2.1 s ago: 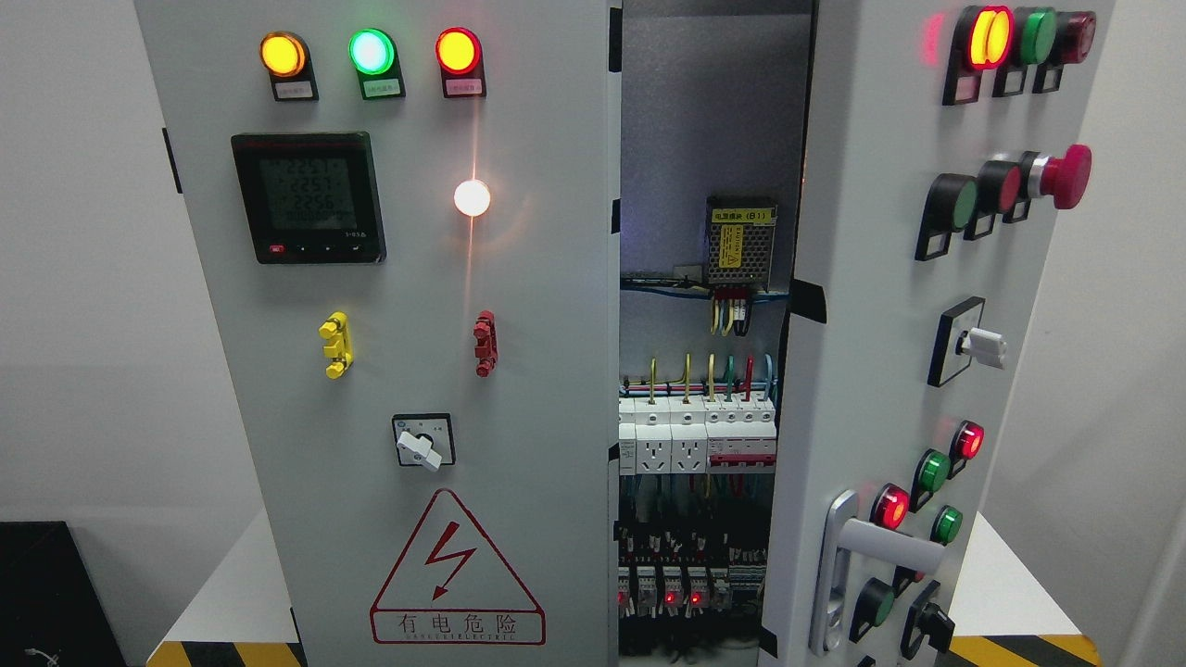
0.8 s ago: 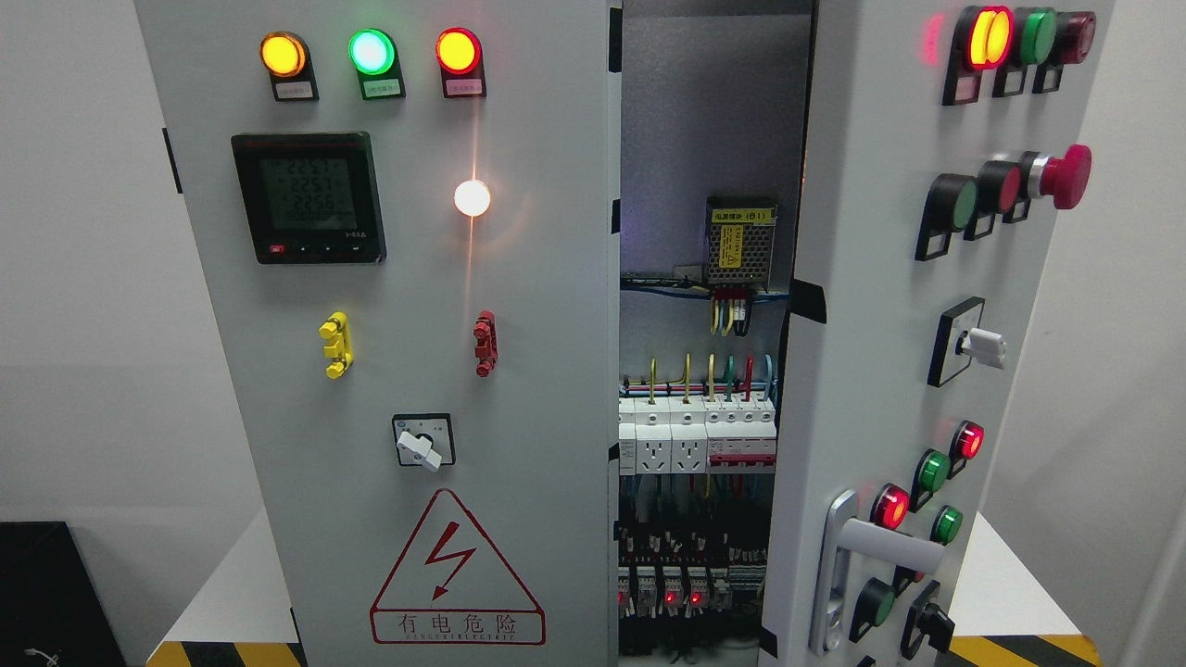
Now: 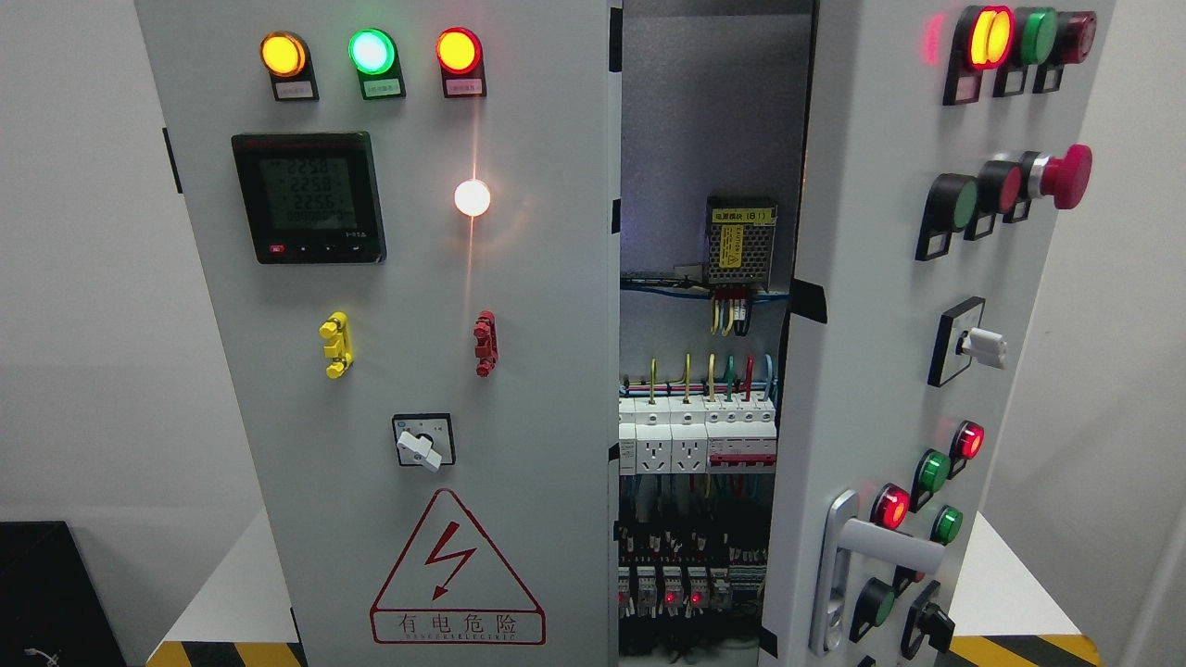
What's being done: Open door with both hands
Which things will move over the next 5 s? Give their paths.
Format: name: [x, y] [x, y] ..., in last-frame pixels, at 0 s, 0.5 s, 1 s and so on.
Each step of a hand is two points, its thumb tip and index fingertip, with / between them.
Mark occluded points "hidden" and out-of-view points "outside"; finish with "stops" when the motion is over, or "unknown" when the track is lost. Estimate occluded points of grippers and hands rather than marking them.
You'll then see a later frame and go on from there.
left robot hand: outside outside outside outside outside [541, 634]/[626, 589] [536, 576]/[630, 535] [538, 490]/[648, 458] [550, 413]/[676, 394] [588, 366]/[722, 352] [647, 348]/[781, 335]

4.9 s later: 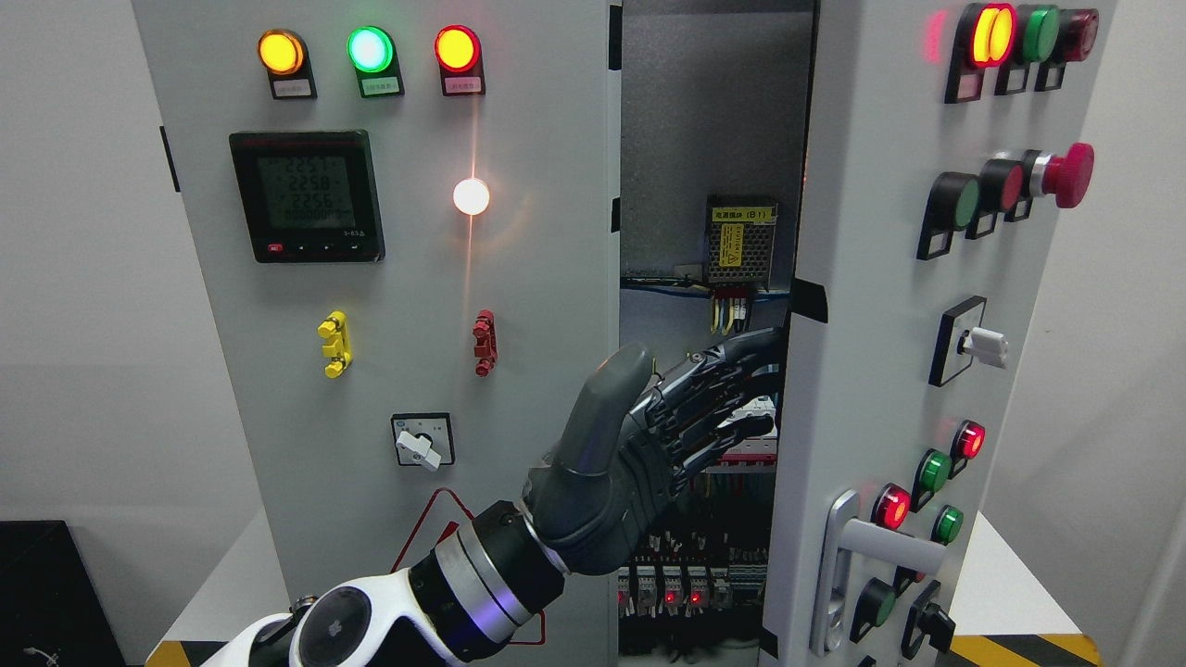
grey cabinet door with handle and push buttons: [917, 328] [917, 328] [921, 328] [945, 329] [971, 332] [1030, 334] [1089, 339] [1107, 342] [1114, 344] [1121, 346] [1125, 348]
left robot hand: [639, 348]/[778, 333] [680, 345]/[795, 339] [713, 350]/[799, 361] [749, 365]/[828, 380] [791, 389]/[863, 402] [866, 405]/[967, 403] [972, 428]/[1092, 423] [1076, 446]/[1173, 449] [1165, 454]/[1184, 470] outside outside

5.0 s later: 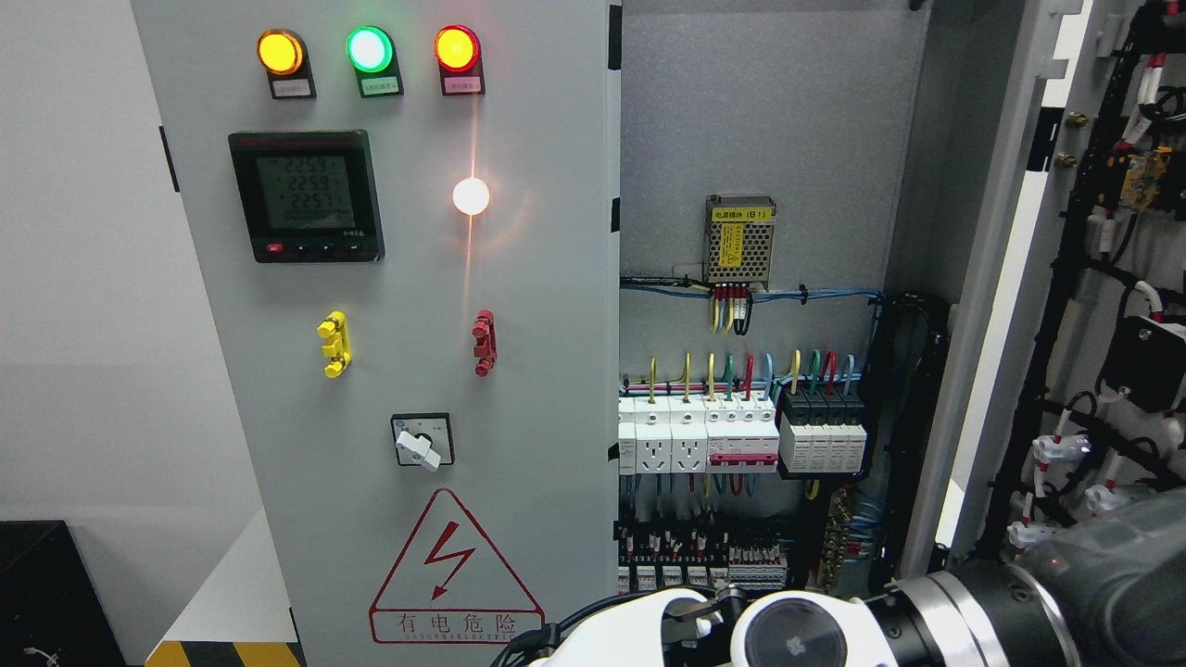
robot's left hand: outside outside outside outside [1056, 485] [827, 544] [700, 664] outside outside outside outside

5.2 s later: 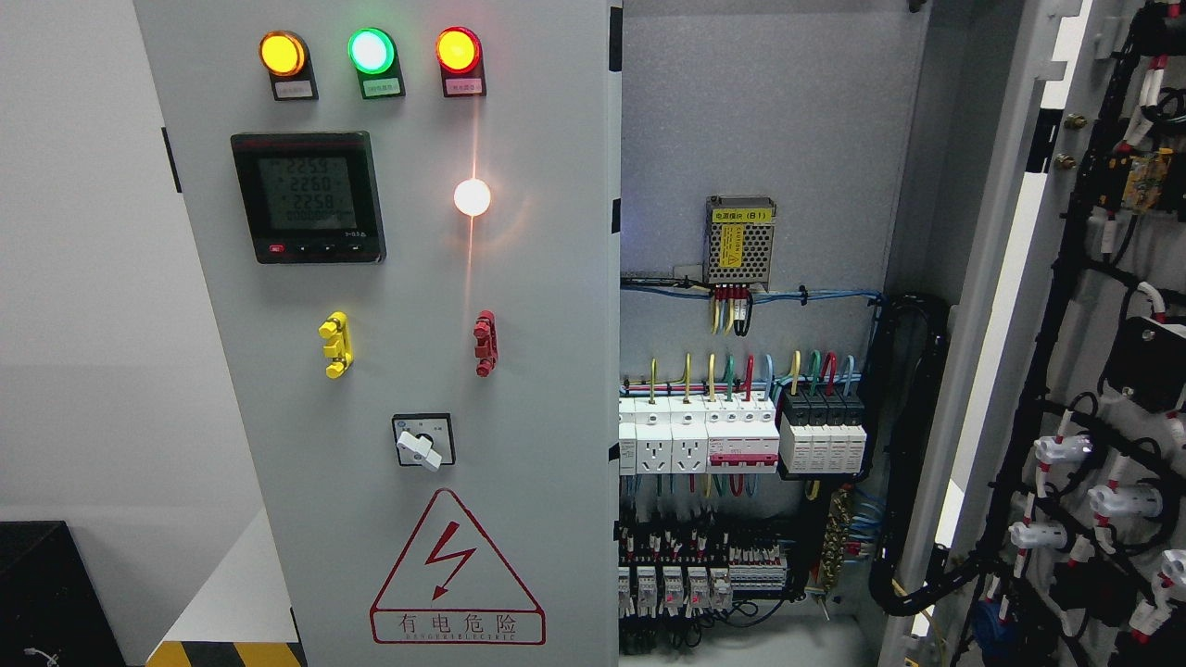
right robot hand: outside outside outside outside outside outside outside outside outside [730, 665]/[697, 602] [708, 589]/[675, 527]

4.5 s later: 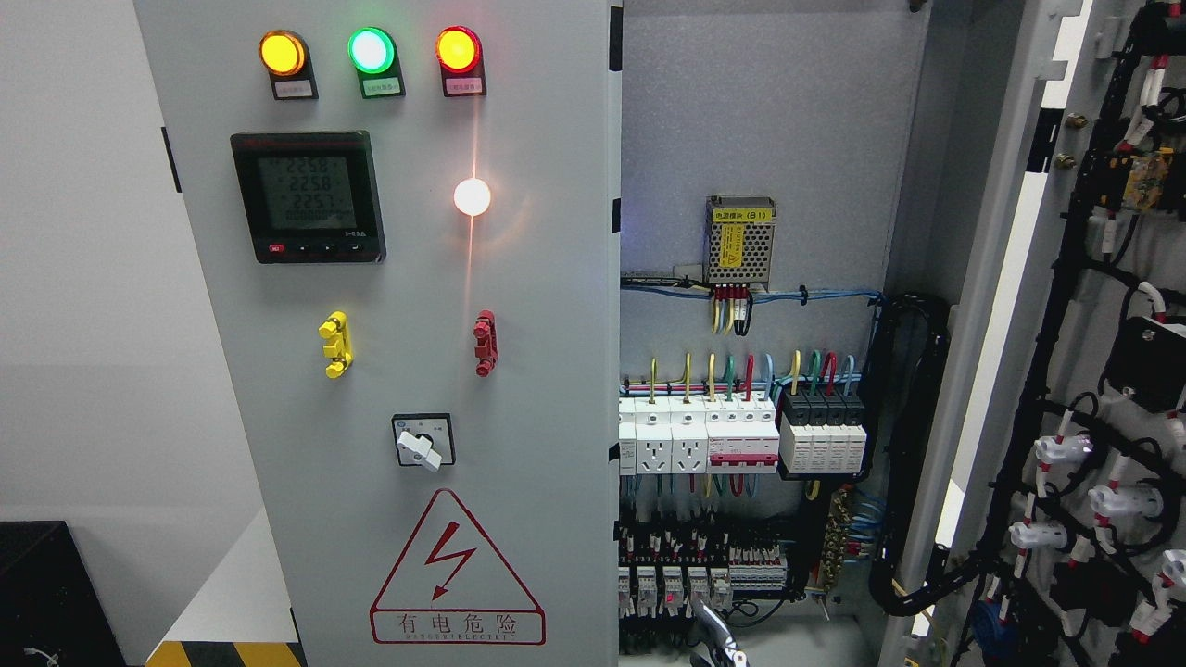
right robot hand: [730, 665]/[697, 602] [708, 588]/[674, 526] [703, 507]/[674, 452] [703, 445]/[679, 399] [697, 409]/[674, 373] [692, 388]/[666, 360] [688, 376]/[660, 352] [685, 366]/[650, 343] [680, 365]/[638, 343] [682, 365]/[634, 343] [682, 356]/[630, 336]

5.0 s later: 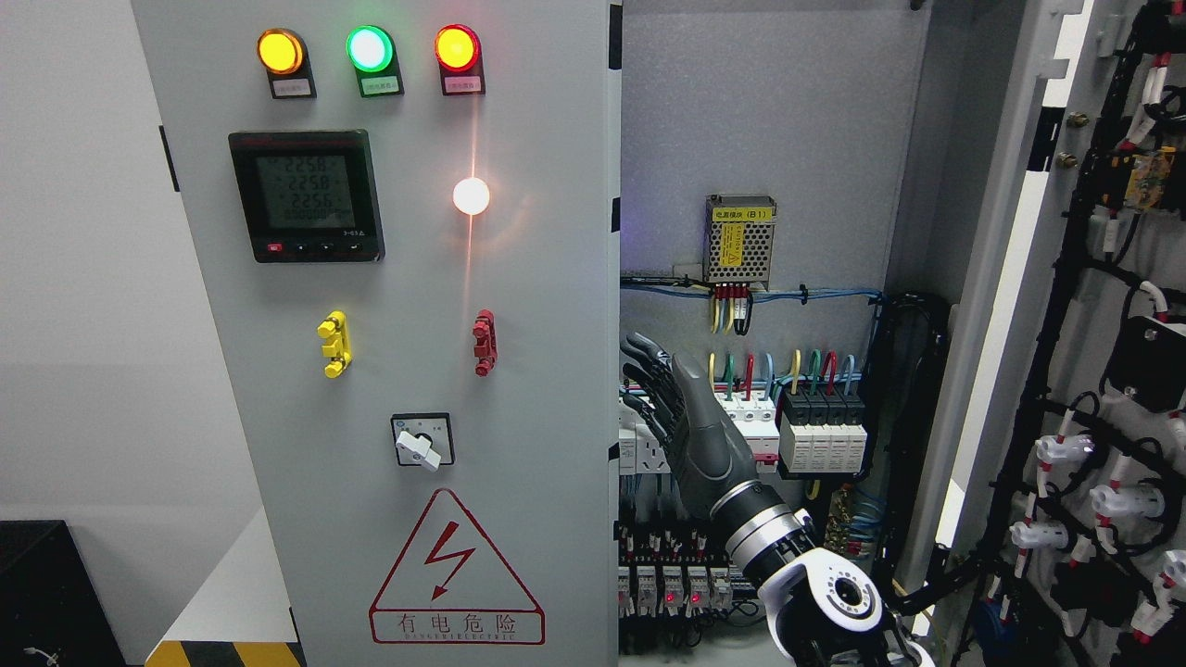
grey cabinet door with meter and warning sign: [417, 324] [417, 324] [417, 324] [417, 324] [417, 324] [416, 324] [415, 324] [414, 324] [401, 325] [362, 327] [309, 329]
right robot hand: [682, 356]/[630, 335] [681, 356]/[625, 336] [679, 355]/[619, 337] [670, 354]/[608, 337] [664, 359]/[602, 343] [664, 359]/[600, 345] [666, 362]/[599, 347] [668, 365]/[597, 350] [661, 370]/[585, 356] [650, 388]/[565, 373] [628, 441]/[533, 423]

